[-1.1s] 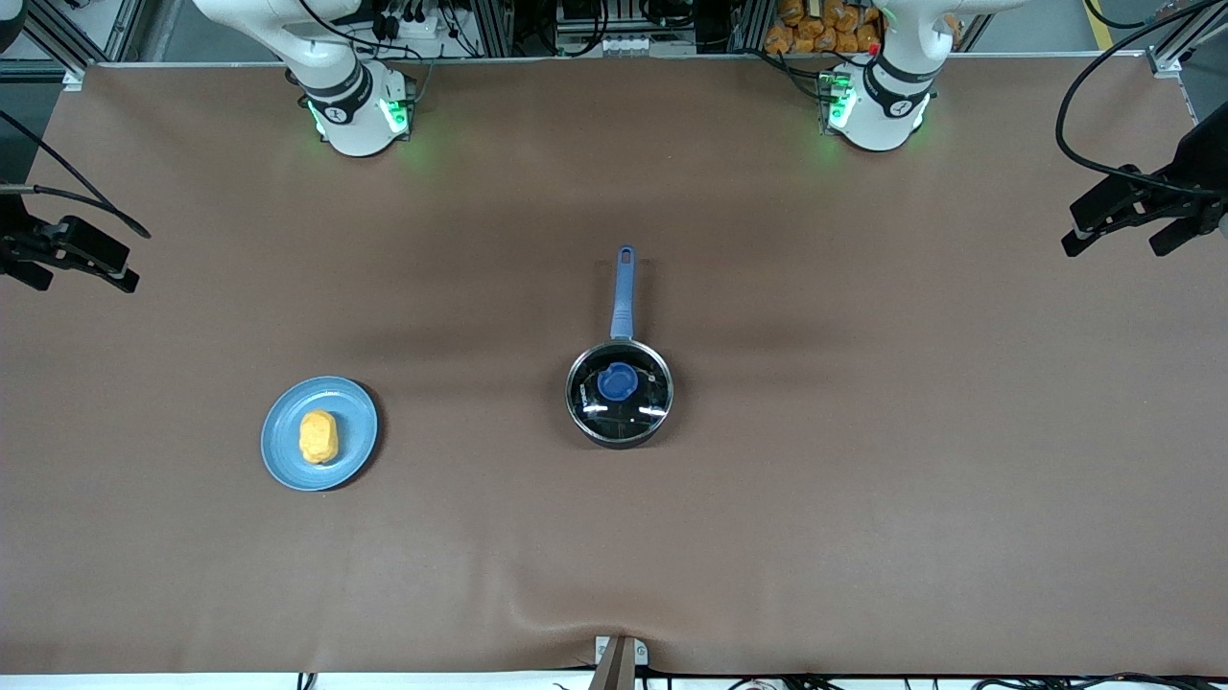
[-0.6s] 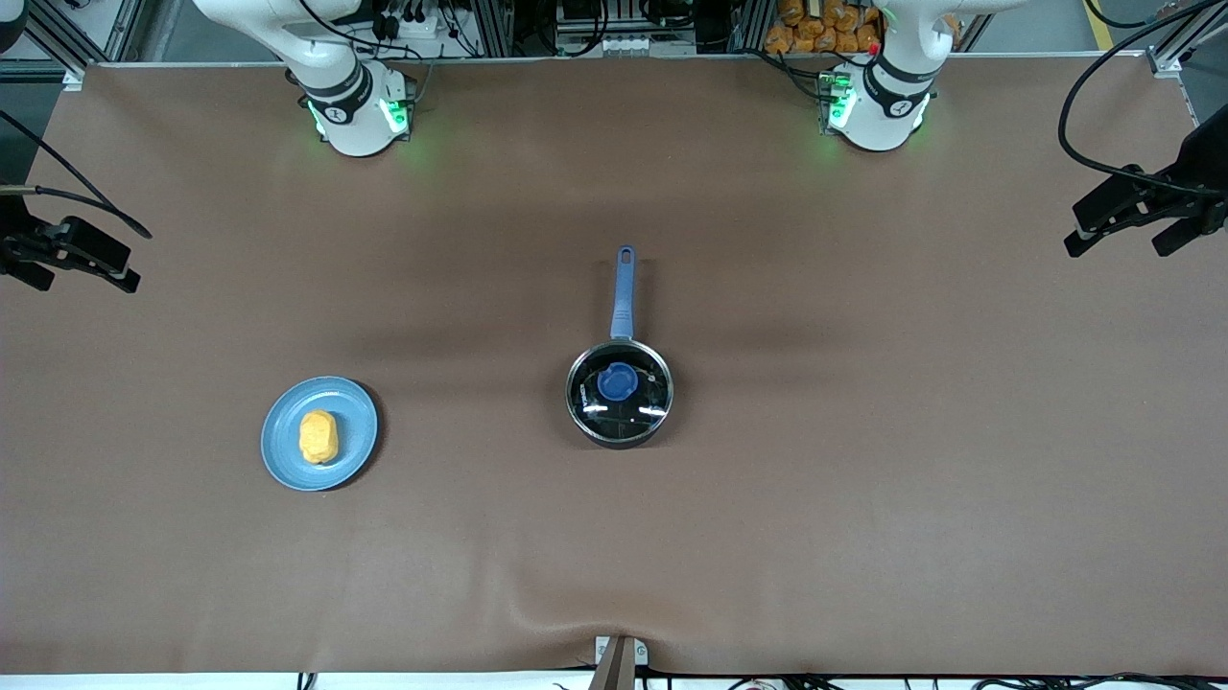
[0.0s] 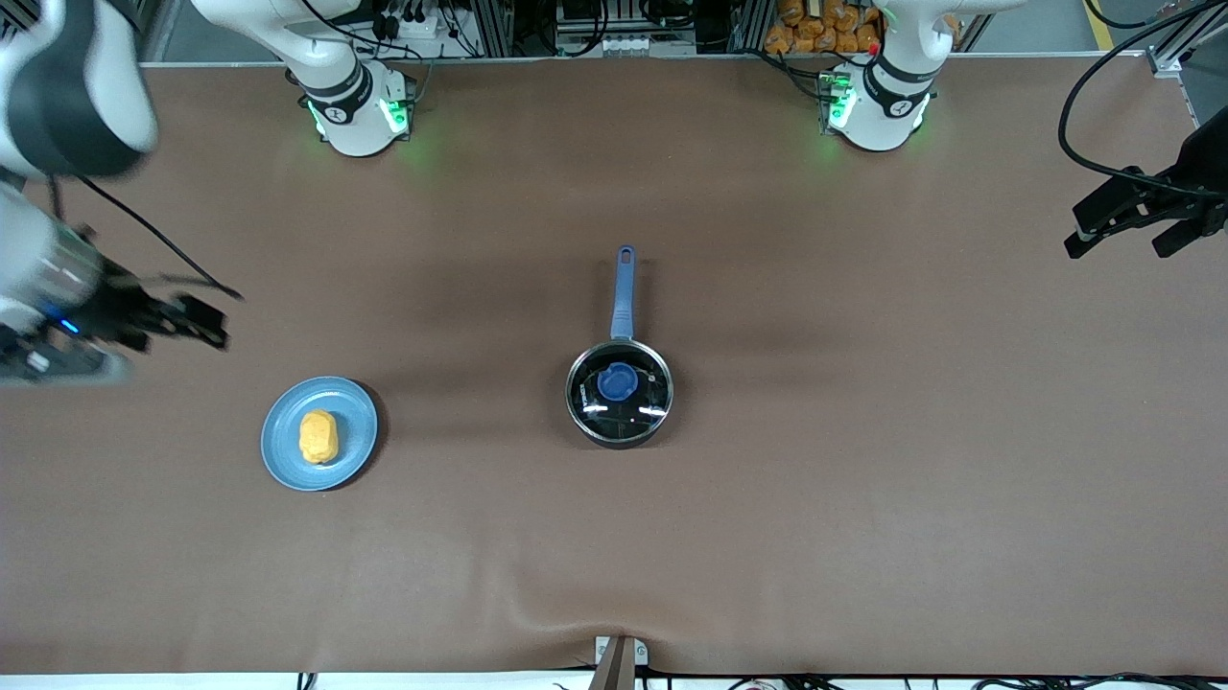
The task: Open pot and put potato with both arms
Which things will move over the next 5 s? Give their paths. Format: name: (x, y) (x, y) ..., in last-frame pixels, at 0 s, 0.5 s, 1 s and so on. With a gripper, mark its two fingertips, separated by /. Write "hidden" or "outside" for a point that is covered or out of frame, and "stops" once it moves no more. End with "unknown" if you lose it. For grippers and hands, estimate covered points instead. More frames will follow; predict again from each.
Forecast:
yellow potato: (319, 437) (319, 437) (319, 437) (319, 437) (319, 438) (320, 441) (322, 444) (329, 451) (378, 449) (432, 444) (493, 419)
glass lid with blue knob: (620, 391) (620, 391) (620, 391) (620, 391) (620, 391) (620, 391) (620, 391) (620, 391) (621, 394) (633, 403) (733, 394)
robot's left gripper: (1072, 253)/(1153, 251) (1072, 253)/(1153, 251) (991, 261)/(1070, 262) (771, 301)/(840, 298) (626, 341)/(687, 334) (594, 369)/(652, 363) (585, 374)/(640, 367) (587, 391)/(641, 384) (595, 398)/(629, 392) (601, 407)/(637, 399) (698, 402)/(735, 396)
robot's right gripper: (155, 349)/(226, 346) (252, 430)/(314, 424) (274, 453)/(329, 445) (291, 450)/(344, 444) (297, 447)/(348, 441) (306, 447)/(344, 442) (308, 452)/(340, 447) (311, 464)/(343, 459) (362, 457)/(396, 456) (417, 452)/(451, 453) (470, 434)/(504, 435)

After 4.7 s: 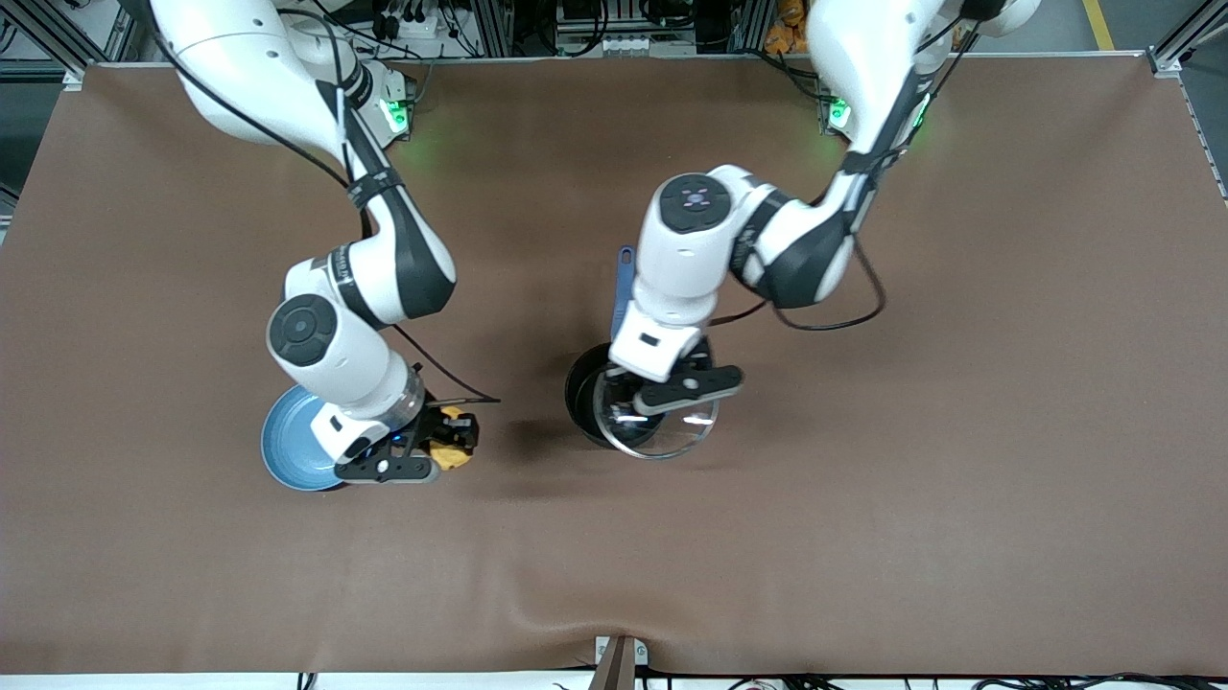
yellow potato: (451, 437) (523, 407) hidden hidden hidden hidden (631, 406) stops
glass lid with blue knob: (656, 406) (789, 386) (878, 383) (870, 398) stops
robot's left gripper: (631, 411)/(668, 402) (763, 390)/(801, 386) (857, 388)/(892, 388) (851, 399)/(884, 401) (854, 400)/(888, 404) (875, 383)/(931, 389) (953, 321)/(1024, 327) (1004, 271)/(1086, 278) (1000, 277)/(1081, 284) (1007, 275)/(1090, 283) (1024, 269)/(1110, 278)
robot's right gripper: (435, 449)/(470, 449) (504, 418)/(538, 419) (587, 401)/(621, 401) (605, 408)/(637, 406) (613, 409)/(643, 407) (611, 410)/(643, 409) (589, 413)/(636, 414) (505, 412)/(564, 418) (302, 408)/(369, 412) (141, 364)/(214, 368) (103, 312)/(180, 315)

